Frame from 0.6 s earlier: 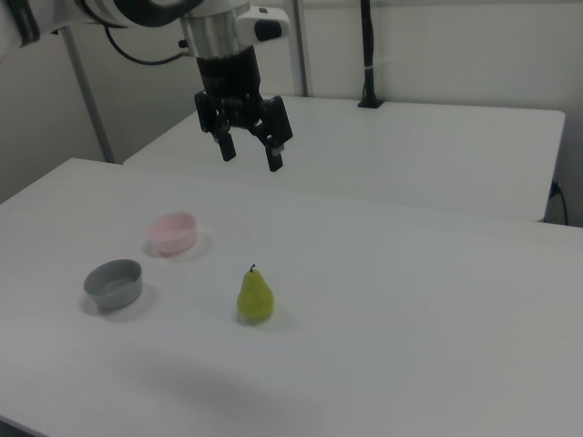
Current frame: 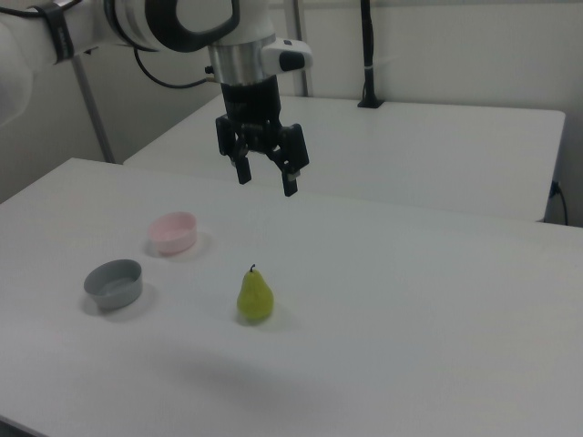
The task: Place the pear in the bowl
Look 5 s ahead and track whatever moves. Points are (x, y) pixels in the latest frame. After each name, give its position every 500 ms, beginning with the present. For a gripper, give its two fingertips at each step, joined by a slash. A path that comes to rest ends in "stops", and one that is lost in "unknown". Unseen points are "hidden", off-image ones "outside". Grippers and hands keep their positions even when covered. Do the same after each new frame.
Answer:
green pear: (255, 296) (255, 296) (255, 296) (255, 296) (255, 296) (255, 296) (255, 296) (253, 288) (248, 269) (244, 249) (207, 224)
gripper: (290, 194)/(249, 183) (294, 192)/(252, 187) (264, 186)/(221, 185) (227, 201)/(186, 200) (241, 224)/(202, 219) (251, 254)/(213, 249) (266, 281)/(227, 277) (271, 296)/(233, 294) (268, 301)/(240, 301) (261, 267)/(232, 265) (227, 227)/(199, 225)

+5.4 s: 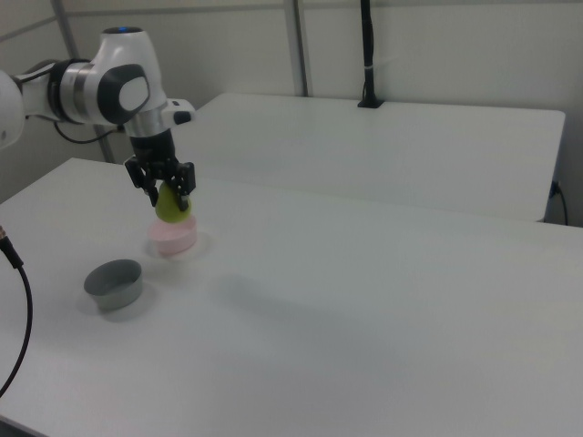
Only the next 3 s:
green pear: (172, 201) (170, 215) (171, 223) (173, 225) stops
gripper: (184, 209)/(159, 206) (181, 215)/(159, 211) (181, 230)/(160, 226) (185, 225)/(155, 220) (186, 207)/(156, 201) (197, 178)/(165, 168) (230, 192)/(194, 178)

